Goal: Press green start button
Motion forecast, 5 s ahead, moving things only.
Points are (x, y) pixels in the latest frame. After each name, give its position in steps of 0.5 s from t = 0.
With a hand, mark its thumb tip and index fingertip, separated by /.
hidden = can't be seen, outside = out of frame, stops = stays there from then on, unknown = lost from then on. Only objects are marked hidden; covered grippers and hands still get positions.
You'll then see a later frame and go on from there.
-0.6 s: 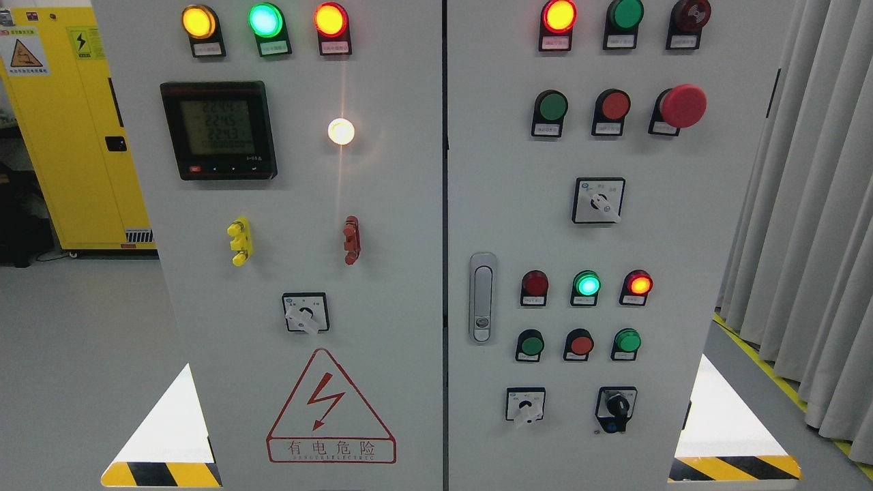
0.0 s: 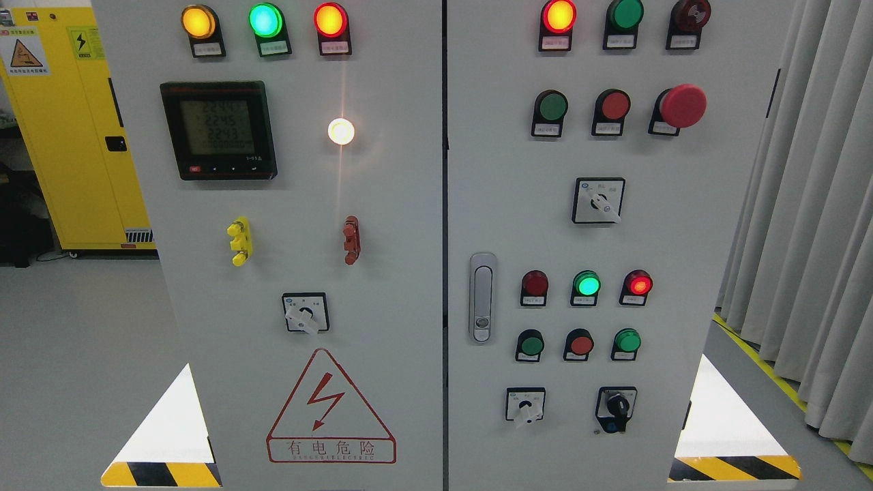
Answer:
right robot hand: outside outside outside outside outside outside outside (502, 490)/(507, 475) (496, 490)/(510, 421) (500, 479)/(513, 384) (511, 450)/(525, 357)

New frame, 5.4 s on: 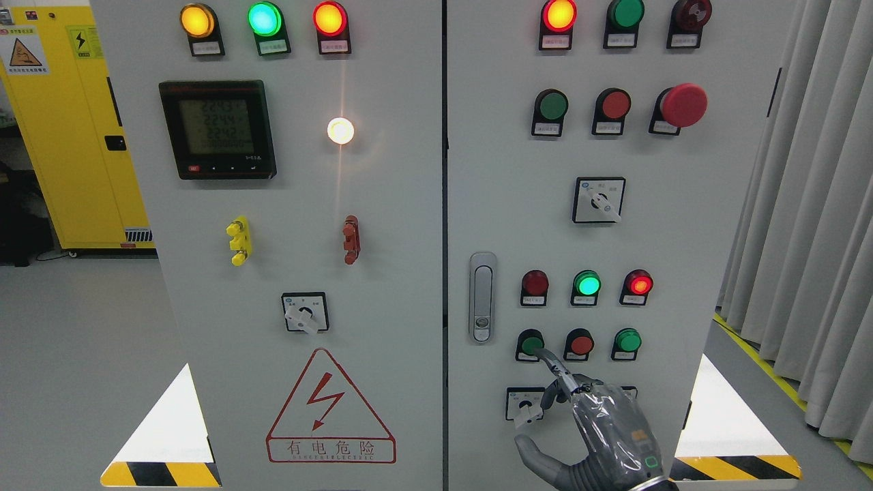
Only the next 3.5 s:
right robot hand: (521, 438)/(540, 352) (525, 432)/(542, 346) (523, 432)/(542, 347) (521, 433)/(538, 348) (518, 434)/(535, 349) (519, 429)/(537, 355) (518, 421)/(535, 371) (517, 412)/(533, 387)

